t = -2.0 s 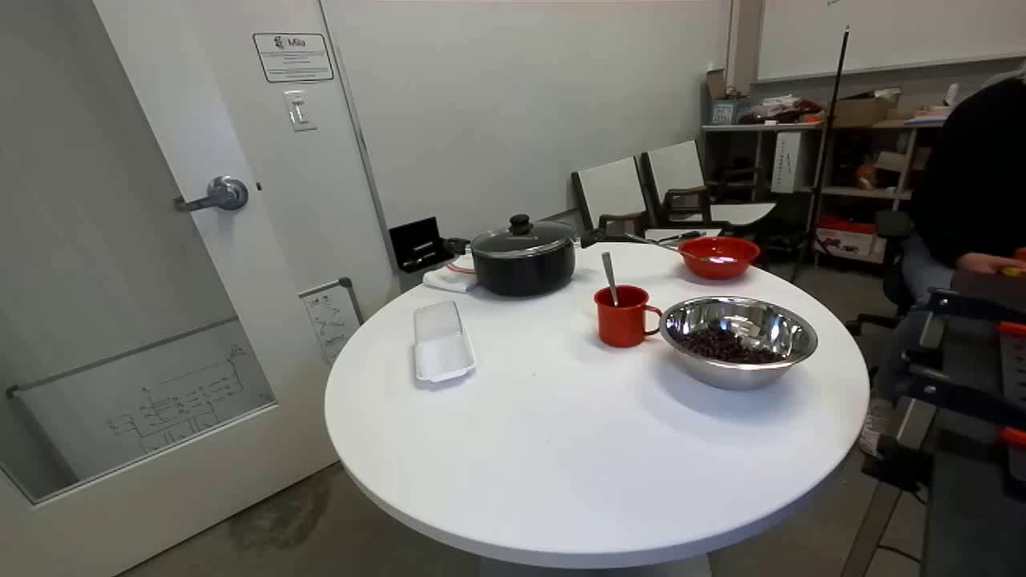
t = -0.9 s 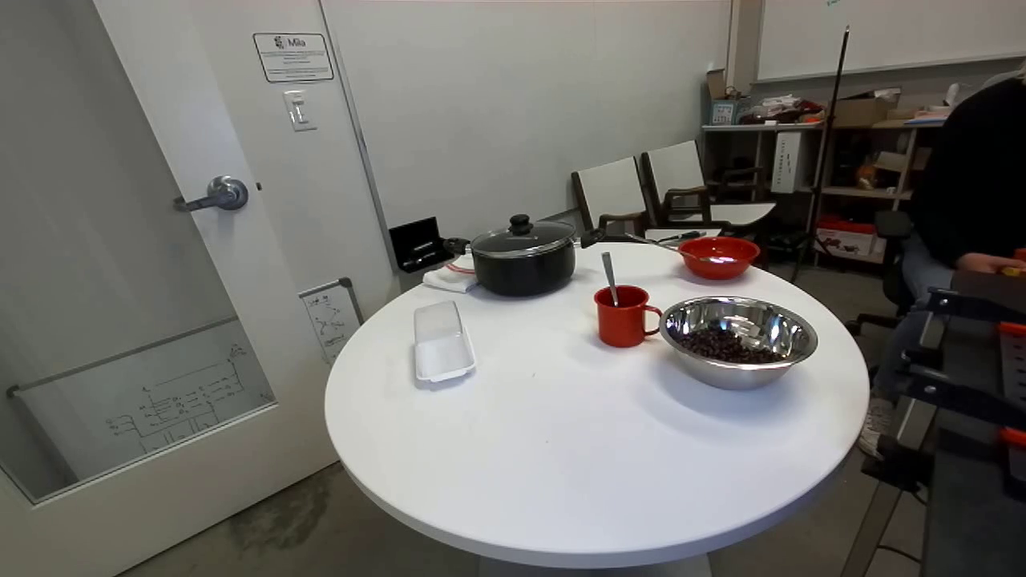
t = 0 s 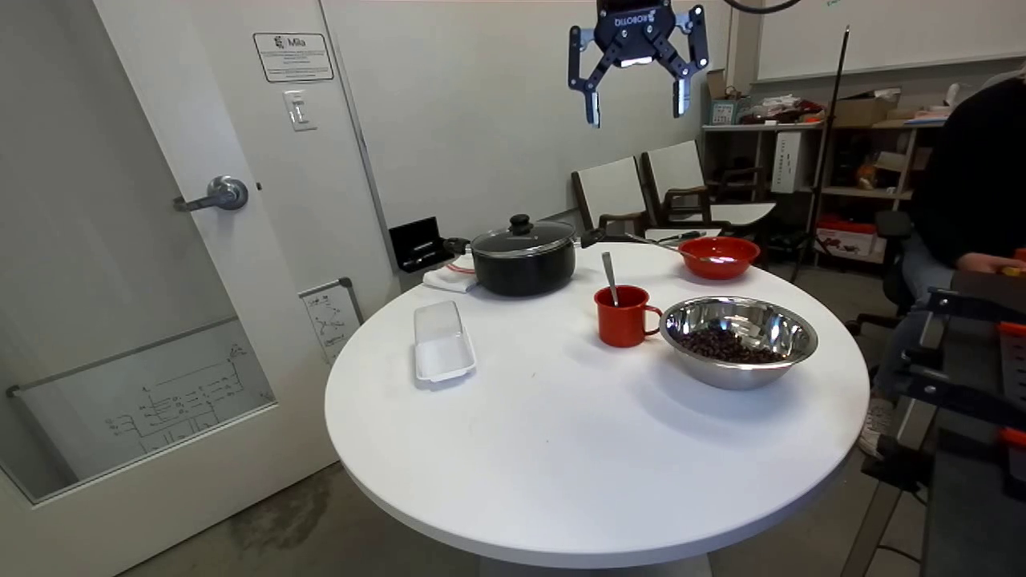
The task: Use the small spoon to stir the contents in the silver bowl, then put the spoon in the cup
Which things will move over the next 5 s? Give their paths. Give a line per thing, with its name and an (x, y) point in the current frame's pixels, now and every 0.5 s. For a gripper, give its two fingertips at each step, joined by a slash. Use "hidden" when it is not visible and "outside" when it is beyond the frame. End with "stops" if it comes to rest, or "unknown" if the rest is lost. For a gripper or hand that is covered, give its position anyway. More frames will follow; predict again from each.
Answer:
gripper: (674, 119)/(599, 129) (677, 128)/(603, 140) (665, 137)/(595, 149) (642, 177)/(593, 183) (637, 213)/(605, 220) (608, 234)/(596, 237) (575, 224)/(575, 216) (589, 213)/(587, 210) (624, 216)/(615, 216) (634, 235)/(621, 233) (634, 238)/(621, 235)

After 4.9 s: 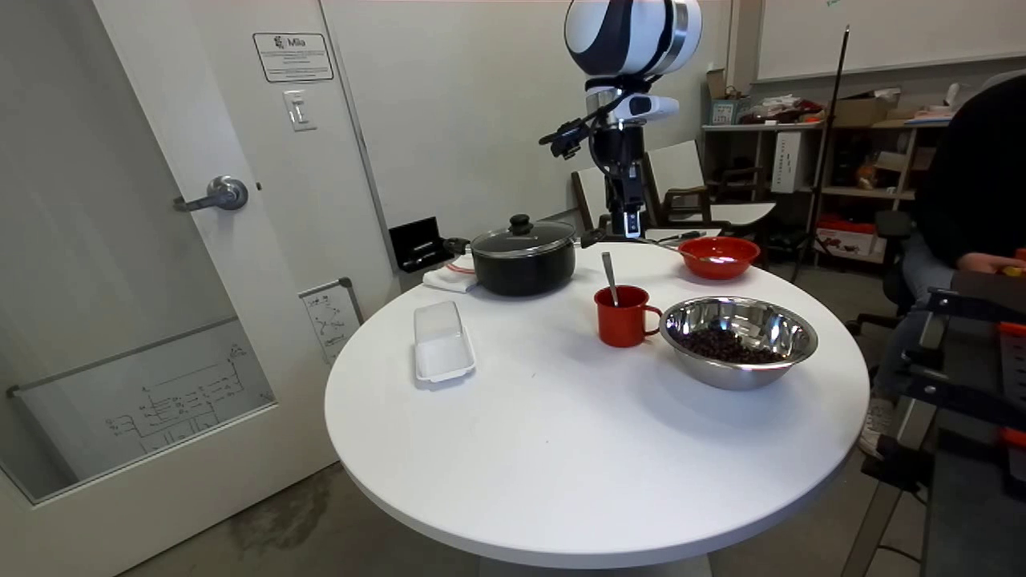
gripper: (634, 238)/(621, 235) (626, 241)/(615, 238) (626, 243)/(617, 241) (645, 221)/(625, 232) (628, 227)/(610, 239) (612, 239)/(598, 245) (610, 246)/(597, 252) (612, 254)/(600, 259) (613, 257)/(601, 264) (616, 262)/(604, 270) (616, 268)/(605, 277)

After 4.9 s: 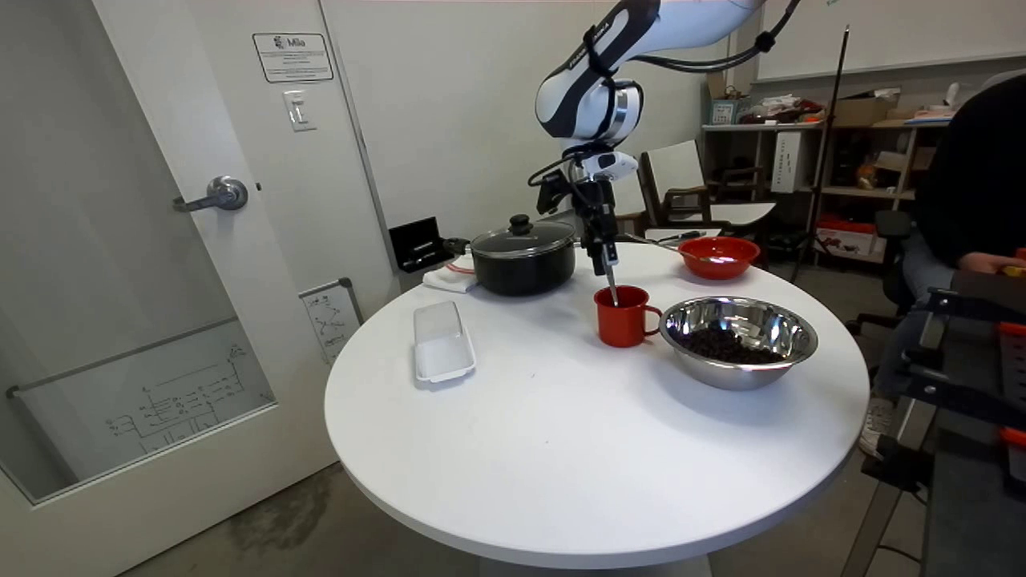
small metal spoon: (614, 298) (614, 298) (614, 298) (614, 293) (606, 273) (586, 257) (566, 248) (581, 222) (614, 200) (648, 187) (655, 184)
gripper: (616, 267)/(605, 276) (616, 273)/(607, 280) (614, 279)/(612, 281) (617, 276)/(616, 277) (611, 250)/(610, 251) (589, 227)/(588, 228) (567, 225)/(567, 225) (580, 198)/(580, 198) (617, 175)/(617, 175) (655, 158)/(654, 158) (659, 155)/(659, 156)

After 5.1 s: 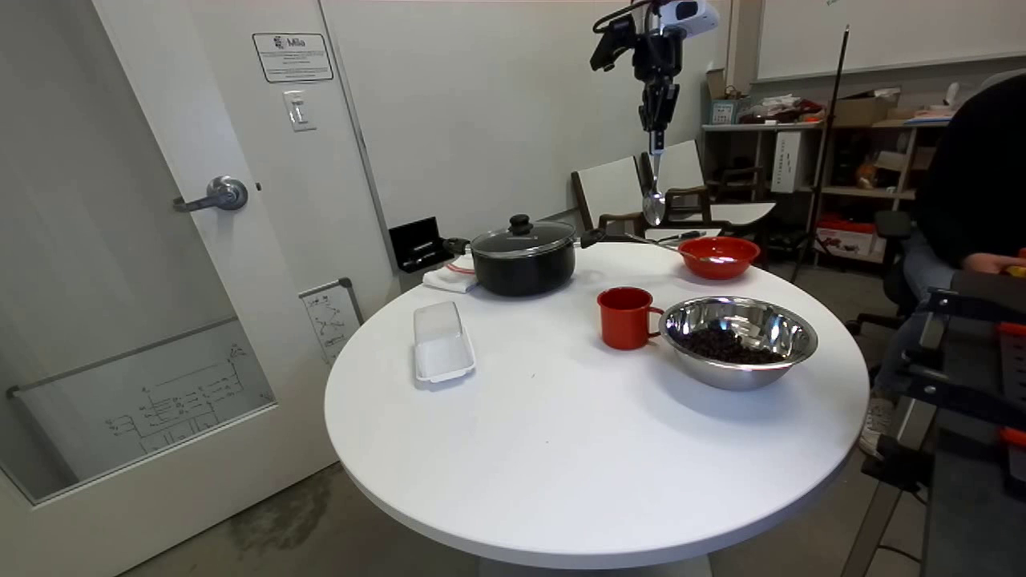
small metal spoon: (656, 184) (679, 195) (702, 208) (726, 226) (733, 261) (737, 297) (720, 311) (715, 308) (717, 311) (719, 308) (719, 300)
gripper: (660, 156)/(659, 156) (678, 173)/(677, 173) (706, 177)/(705, 178) (727, 197)/(726, 198) (732, 227)/(731, 228) (735, 267)/(734, 267) (719, 281)/(718, 281) (715, 278)/(713, 278) (715, 284)/(713, 284) (714, 276)/(712, 276) (721, 270)/(718, 270)

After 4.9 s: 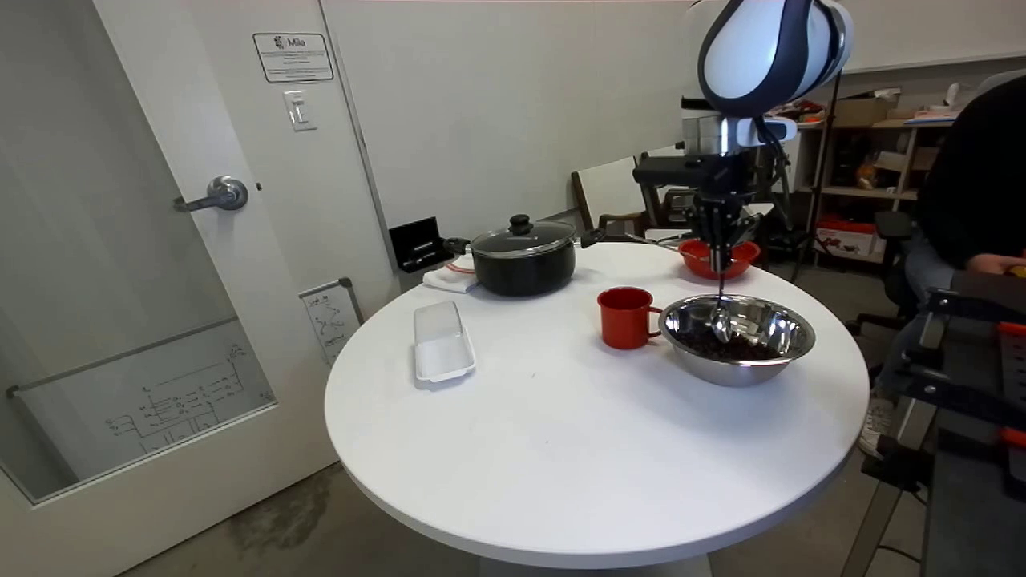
small metal spoon: (720, 300) (714, 299) (709, 298) (705, 303) (725, 320) (745, 323) (723, 310) (719, 315) (726, 313) (726, 310) (707, 308)
gripper: (721, 271)/(718, 270) (713, 270)/(711, 269) (711, 272)/(709, 271) (708, 279)/(707, 277) (714, 295)/(712, 295) (747, 297)/(744, 297) (722, 281)/(720, 280) (718, 291)/(715, 290) (758, 298)/(755, 298) (725, 280)/(722, 279) (706, 280)/(703, 279)

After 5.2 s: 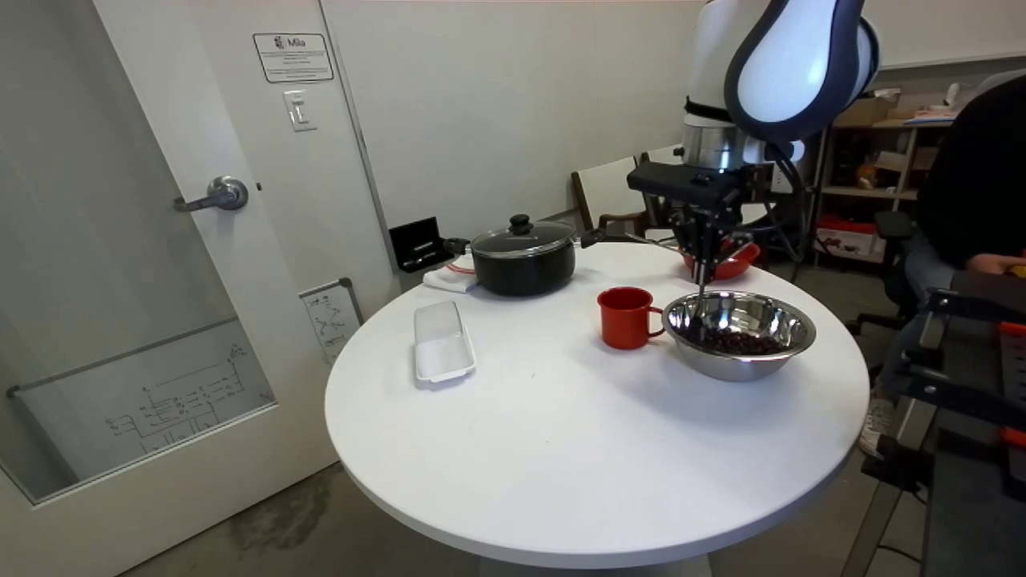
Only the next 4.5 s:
small metal spoon: (701, 309) (726, 324) (728, 318) (719, 313) (717, 314) (740, 317) (742, 308) (725, 308) (706, 307) (726, 301)
gripper: (701, 284)/(698, 283) (726, 299)/(723, 299) (725, 274)/(723, 274) (721, 280)/(719, 279) (716, 289)/(713, 288) (750, 296)/(747, 296) (739, 279)/(736, 279) (724, 281)/(722, 280) (704, 280)/(702, 279) (716, 266)/(713, 265)

